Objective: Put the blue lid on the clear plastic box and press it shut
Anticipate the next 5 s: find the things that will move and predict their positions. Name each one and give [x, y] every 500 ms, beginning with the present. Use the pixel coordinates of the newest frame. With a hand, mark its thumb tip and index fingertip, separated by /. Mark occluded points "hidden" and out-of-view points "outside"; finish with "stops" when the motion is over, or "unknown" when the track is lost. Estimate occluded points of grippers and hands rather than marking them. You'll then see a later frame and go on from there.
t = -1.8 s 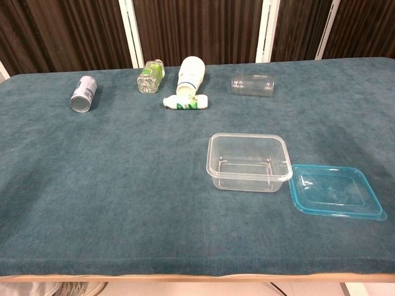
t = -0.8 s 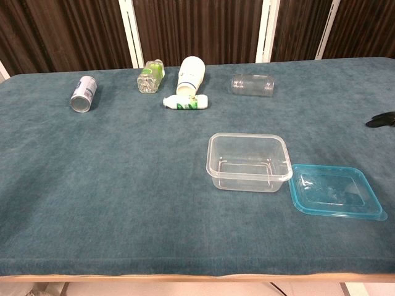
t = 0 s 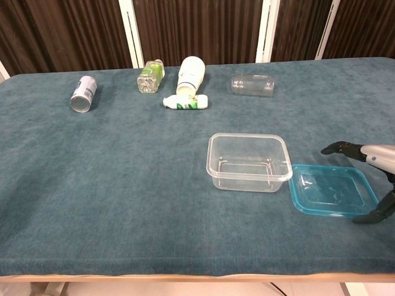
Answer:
blue plastic lid: [335, 191] [333, 189] [336, 177] [309, 160] [275, 150] [247, 149] [241, 148] [238, 151] stops
five-fingered robot hand: [353, 220]/[322, 152] [343, 220]/[312, 153] [344, 207]/[320, 146] [319, 191]/[291, 124] [287, 180]/[258, 111] [257, 176]/[232, 110] [248, 175]/[226, 110] [246, 177]/[223, 112] [248, 178]/[224, 113] [249, 182]/[221, 115] [257, 165]/[219, 131]

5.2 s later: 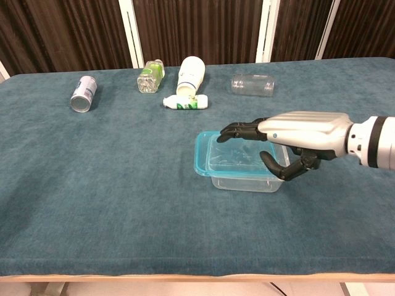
blue plastic lid: [236, 154] [237, 154] [237, 154] [239, 154] [242, 153] [244, 153] [247, 153] stops
five-fingered robot hand: [261, 153]/[218, 141] [273, 155]/[228, 146] [280, 159]/[234, 150] [285, 161]/[239, 152] [290, 161]/[244, 152] [293, 162]/[246, 153] [297, 164]/[249, 154] [299, 164]/[252, 155] [300, 163]/[252, 154] [289, 162]/[243, 144] [268, 173]/[229, 141]

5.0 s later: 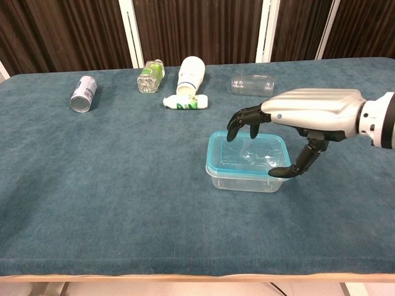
five-fingered robot hand: [268, 173]/[229, 141] [287, 189]/[250, 163] [311, 192]/[270, 165] [314, 187]/[268, 162] [315, 191]/[268, 167] [314, 190]/[267, 166] [315, 177]/[268, 151] [286, 161]/[241, 133] [264, 162]/[225, 136] [254, 163]/[218, 137] [251, 164]/[216, 140]

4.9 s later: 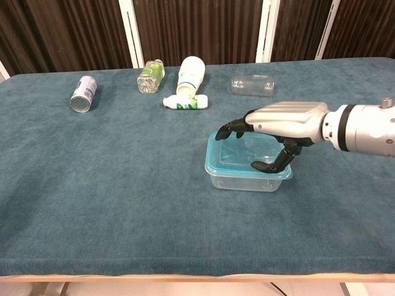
five-fingered robot hand: [251, 164]/[216, 139] [252, 164]/[217, 142] [257, 152]/[218, 125] [267, 170]/[221, 142] [271, 185]/[224, 158] [264, 191]/[217, 165] [264, 195]/[217, 169] [266, 197]/[220, 171] [268, 198]/[222, 172] [268, 201]/[223, 174] [281, 171]/[232, 135]

